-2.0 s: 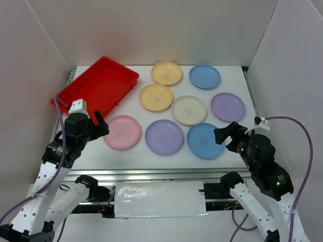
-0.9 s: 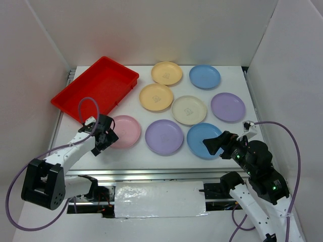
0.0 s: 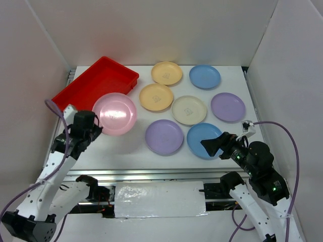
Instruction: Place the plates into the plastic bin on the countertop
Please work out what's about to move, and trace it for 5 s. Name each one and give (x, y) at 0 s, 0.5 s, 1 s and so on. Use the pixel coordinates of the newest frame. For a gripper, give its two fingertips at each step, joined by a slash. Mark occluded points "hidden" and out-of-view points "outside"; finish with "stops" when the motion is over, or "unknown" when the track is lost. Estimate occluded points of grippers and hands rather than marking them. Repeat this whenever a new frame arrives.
pink plate: (115, 114) (104, 86) (104, 89) (104, 93) (104, 93) (104, 93) (104, 93) (104, 93) hidden (104, 93) (104, 93)
purple plate: (164, 137) (164, 137) (164, 137) (164, 137) (164, 136) (150, 126) (116, 94) (102, 84) (102, 91) stops
robot's left gripper: (98, 128)/(98, 127) (86, 94)/(86, 94) (88, 103)/(96, 91) (127, 110)/(142, 103) (138, 140)/(151, 140) (137, 136)/(137, 136) (88, 97)/(88, 97) (83, 97)/(92, 85) (115, 94)/(129, 84) (138, 110)/(148, 99) (140, 109)/(142, 108)
robot's right gripper: (202, 140)/(215, 141) (197, 138)/(209, 139) (191, 137)/(204, 138) (193, 136)/(206, 137) (194, 136)/(207, 137) (194, 136)/(207, 137) (191, 135)/(204, 137) (188, 135)/(202, 136) (192, 129)/(206, 131) stops

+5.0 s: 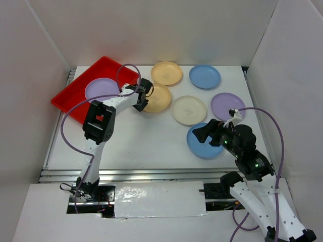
yellow plate: (154, 98) (145, 86) (115, 77) (105, 88) (102, 91) (102, 91) (102, 91) (103, 91) (103, 91) hidden (103, 91)
cream plate: (189, 110) (189, 110) (189, 110) (189, 110) (189, 110) (185, 109) (153, 97) (101, 86) (100, 90) (102, 90) (102, 90)
robot's left gripper: (140, 109)/(142, 108) (129, 97)/(129, 96) (89, 96)/(90, 95) (93, 98)/(103, 85) (165, 114)/(179, 112) (169, 114)/(173, 114) (135, 98)/(135, 98) (89, 99)/(89, 99) (80, 101)/(88, 88) (114, 103)/(128, 94) (177, 144)/(192, 147)
robot's right gripper: (194, 130)/(207, 132) (193, 130)/(206, 132) (189, 131)/(202, 133) (189, 131)/(203, 133) (201, 125)/(215, 130) (203, 126)/(217, 130) (201, 126)/(216, 130) (195, 127)/(209, 131) (193, 129)/(206, 133) (196, 126)/(210, 131) (215, 120)/(230, 127)

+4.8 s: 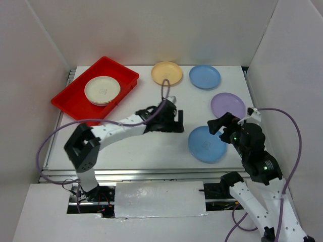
blue plate: (207, 144) (191, 134) (175, 125) (125, 92) (103, 85) (102, 89) stops
purple plate: (228, 107) (228, 107) (228, 107) (228, 107) (228, 107) (228, 107) (228, 107) (208, 113) (168, 134) (154, 133) (134, 112)
robot's left gripper: (167, 129)/(183, 130) (185, 141)/(192, 142) (166, 132)/(166, 132) (99, 89)/(99, 89) (83, 100)/(93, 88) (110, 110)/(126, 103) (118, 132)/(135, 130) (115, 135)/(131, 131) (112, 119)/(125, 110) (129, 139)/(141, 134) (131, 128)/(131, 128)
robot's right gripper: (209, 121)/(224, 128) (214, 123)/(229, 130) (208, 127)/(223, 133) (201, 128)/(215, 133) (198, 126)/(213, 130) (206, 98)/(220, 106) (206, 104)/(217, 108) (204, 109)/(204, 109) (157, 144)/(157, 144) (147, 154)/(147, 154) (142, 159)/(148, 141)

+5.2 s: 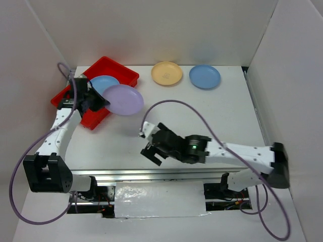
purple plate: (123, 100) (101, 85) (102, 88) (102, 88) (102, 88) (102, 88) (102, 88) (102, 88) hidden (102, 88) (102, 88)
blue plate: (205, 77) (205, 77) (205, 77) (205, 77) (205, 77) (205, 77) (207, 76) (177, 87) (144, 93) (117, 88) (102, 83)
robot's left gripper: (108, 103)/(108, 103) (88, 92)/(90, 88) (75, 93)/(85, 78) (111, 127)/(125, 123) (105, 125)/(119, 120) (103, 125)/(117, 120) (103, 125)/(117, 120) (118, 106)/(133, 103) (122, 108)/(129, 107) (104, 98)/(104, 98) (83, 91)/(92, 79)
robot's right gripper: (151, 154)/(162, 137) (158, 155)/(172, 140) (174, 116)/(190, 116) (213, 87)/(218, 101) (213, 76)/(215, 88) (213, 83)/(215, 89) (214, 88)/(214, 88) (197, 92)/(197, 92) (169, 110)/(169, 110) (178, 109)/(193, 115) (183, 118)/(197, 124)

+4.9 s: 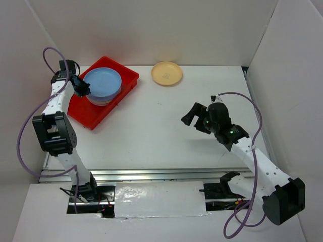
yellow plate: (167, 73) (167, 73) (167, 73) (167, 73) (168, 74) (167, 84) (161, 101) (150, 106) (123, 94) (100, 83) (101, 85)
robot's left gripper: (89, 92)/(89, 92) (81, 98)/(93, 85) (106, 128)/(121, 123) (106, 126)/(121, 123) (103, 127)/(118, 123) (103, 125)/(118, 121) (124, 117)/(140, 115) (131, 112)/(131, 112) (89, 93)/(89, 93) (81, 96)/(90, 83) (65, 101)/(80, 88)
robot's right gripper: (183, 119)/(196, 124) (182, 103)/(193, 111) (178, 74)/(184, 85) (178, 76)/(183, 84) (178, 81)/(178, 81) (180, 89)/(180, 89) (176, 110)/(176, 110) (169, 114)/(180, 116) (191, 118)/(206, 124) (189, 122)/(204, 128) (201, 112)/(218, 116)

